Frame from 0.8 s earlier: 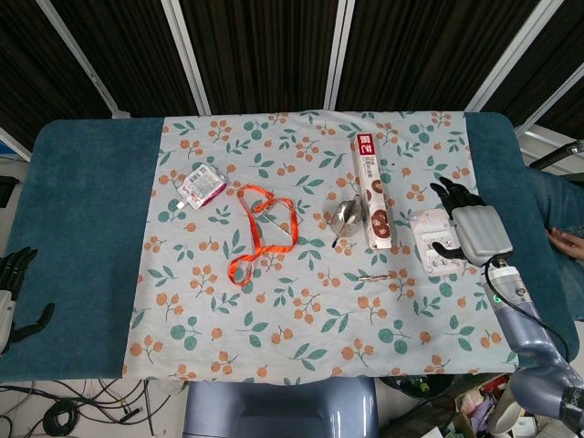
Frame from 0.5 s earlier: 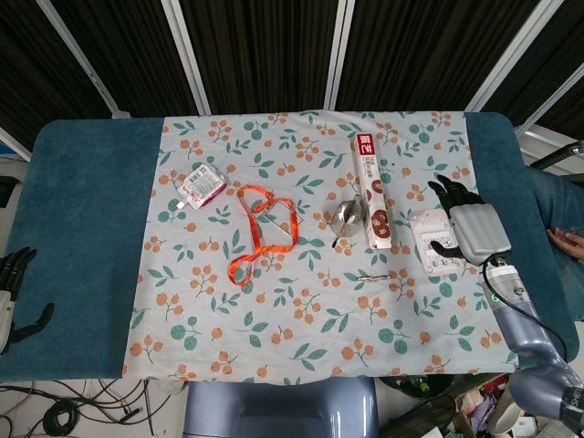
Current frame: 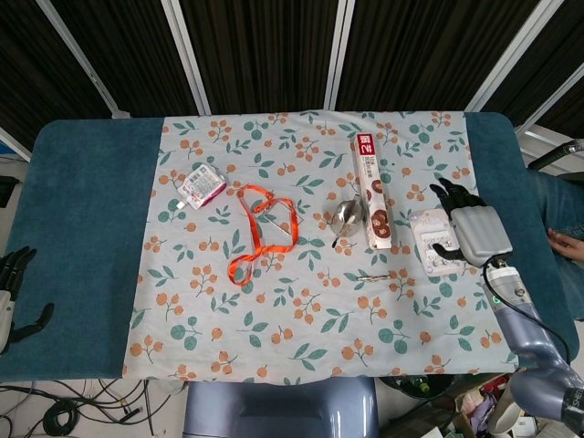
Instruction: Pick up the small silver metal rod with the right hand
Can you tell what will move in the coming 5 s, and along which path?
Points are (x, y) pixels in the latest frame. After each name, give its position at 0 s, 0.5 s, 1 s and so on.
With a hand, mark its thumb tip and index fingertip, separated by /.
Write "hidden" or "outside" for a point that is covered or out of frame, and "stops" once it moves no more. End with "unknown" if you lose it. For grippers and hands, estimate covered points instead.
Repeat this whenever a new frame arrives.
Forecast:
right robot hand: (434, 245)/(431, 185) (429, 257)/(422, 199) (424, 297)/(414, 245) (394, 299)/(385, 266) (385, 291)/(377, 263) (377, 285)/(371, 263) (378, 287)/(373, 271) (378, 285)/(375, 274) stops

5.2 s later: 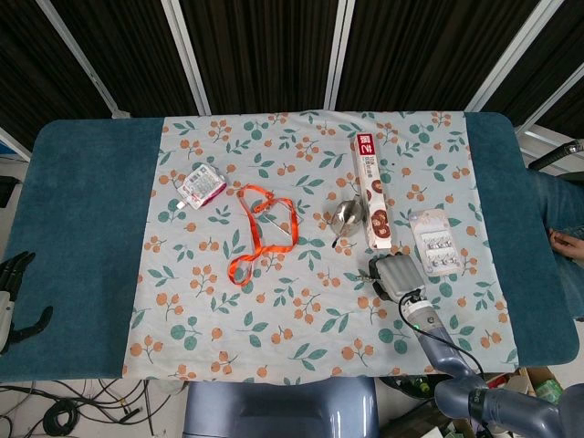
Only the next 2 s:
small silver metal rod: (373, 280) (375, 281) (375, 280) (375, 272) (377, 251)
right robot hand: (375, 283)/(373, 277) (376, 284)/(374, 278) (376, 282)/(375, 278) (374, 276)/(374, 270) (376, 254)/(376, 247)

